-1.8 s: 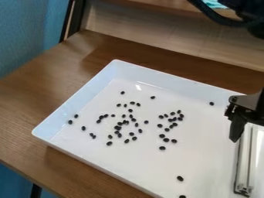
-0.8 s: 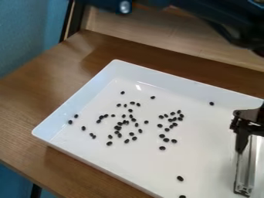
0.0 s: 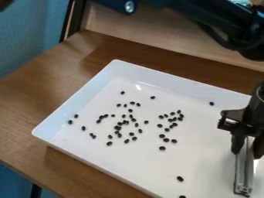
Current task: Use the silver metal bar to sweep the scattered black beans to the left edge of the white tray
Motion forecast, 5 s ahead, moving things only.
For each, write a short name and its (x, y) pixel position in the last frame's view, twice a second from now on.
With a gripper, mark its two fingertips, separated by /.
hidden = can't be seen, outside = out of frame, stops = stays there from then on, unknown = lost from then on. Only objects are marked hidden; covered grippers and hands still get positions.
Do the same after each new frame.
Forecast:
silver metal bar: (245, 156) (212, 144) (163, 126) (115, 115) (100, 109) (152, 120) (221, 143) (244, 184) (237, 189) (197, 178) (158, 159)
black beans: (135, 125) (135, 125) (127, 123) (106, 120) (88, 118) stops
black robot gripper: (235, 154)/(257, 158) (202, 140)/(221, 144) (155, 121)/(171, 125) (110, 109)/(125, 113) (96, 102)/(110, 107) (146, 112)/(163, 119) (212, 135)/(233, 142) (233, 174)/(256, 183) (226, 178)/(248, 188) (190, 165)/(209, 175) (151, 149)/(167, 158)

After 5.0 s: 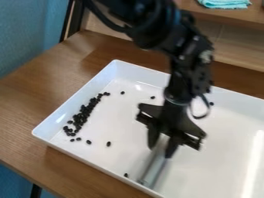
silver metal bar: (158, 159) (109, 137) (85, 120) (111, 102) (176, 115) (231, 132) (231, 131) (231, 130) (213, 124) (192, 116) (172, 109)
black robot gripper: (151, 149)/(167, 158) (105, 126)/(119, 135) (81, 109)/(95, 118) (107, 92)/(120, 101) (171, 107)/(186, 116) (224, 126)/(242, 135) (224, 126)/(242, 134) (224, 125)/(241, 132) (205, 119)/(223, 125) (185, 112)/(201, 117) (166, 106)/(181, 110)

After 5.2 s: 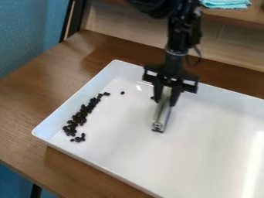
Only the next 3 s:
silver metal bar: (164, 106) (122, 101) (117, 92) (143, 96) (213, 120) (231, 151) (231, 153)
black robot gripper: (157, 103)/(172, 106) (116, 96)/(130, 100) (111, 87)/(126, 91) (136, 91)/(152, 95) (204, 112)/(224, 120) (223, 142)/(246, 152) (223, 137)/(257, 153)

